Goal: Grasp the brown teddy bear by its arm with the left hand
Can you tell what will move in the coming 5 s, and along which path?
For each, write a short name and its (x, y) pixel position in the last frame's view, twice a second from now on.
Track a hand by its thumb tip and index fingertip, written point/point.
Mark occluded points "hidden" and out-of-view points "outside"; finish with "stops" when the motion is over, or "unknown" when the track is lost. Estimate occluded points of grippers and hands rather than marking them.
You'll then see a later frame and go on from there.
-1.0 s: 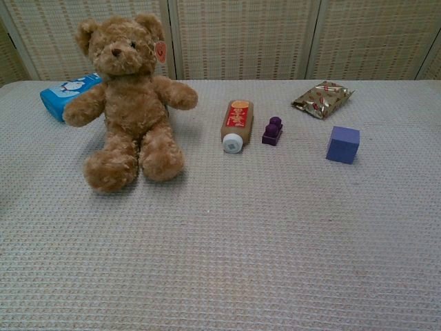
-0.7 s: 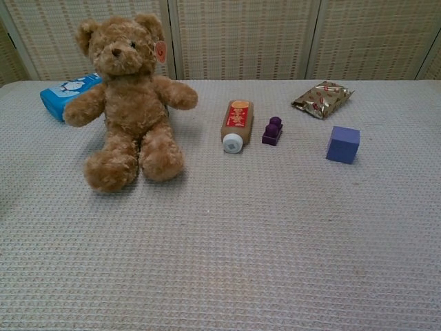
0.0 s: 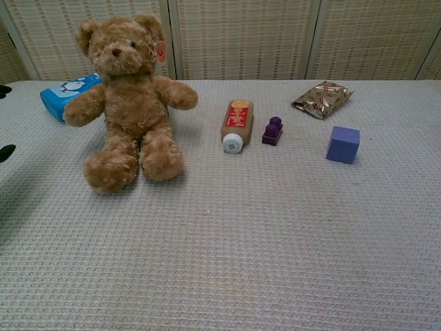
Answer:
brown teddy bear: (130, 107) (130, 107) (130, 107) (132, 107) (133, 108) (132, 108) (136, 107) (140, 105) stops
left robot hand: (14, 146)/(11, 90) (63, 136)/(52, 90) (83, 121)/(65, 81) (90, 122)/(80, 93) (96, 127)/(86, 98) (102, 138)/(85, 98) (96, 123)/(87, 93) (94, 110)/(87, 83) (99, 109)/(95, 88) (105, 118)/(101, 99) (106, 121)/(101, 104)

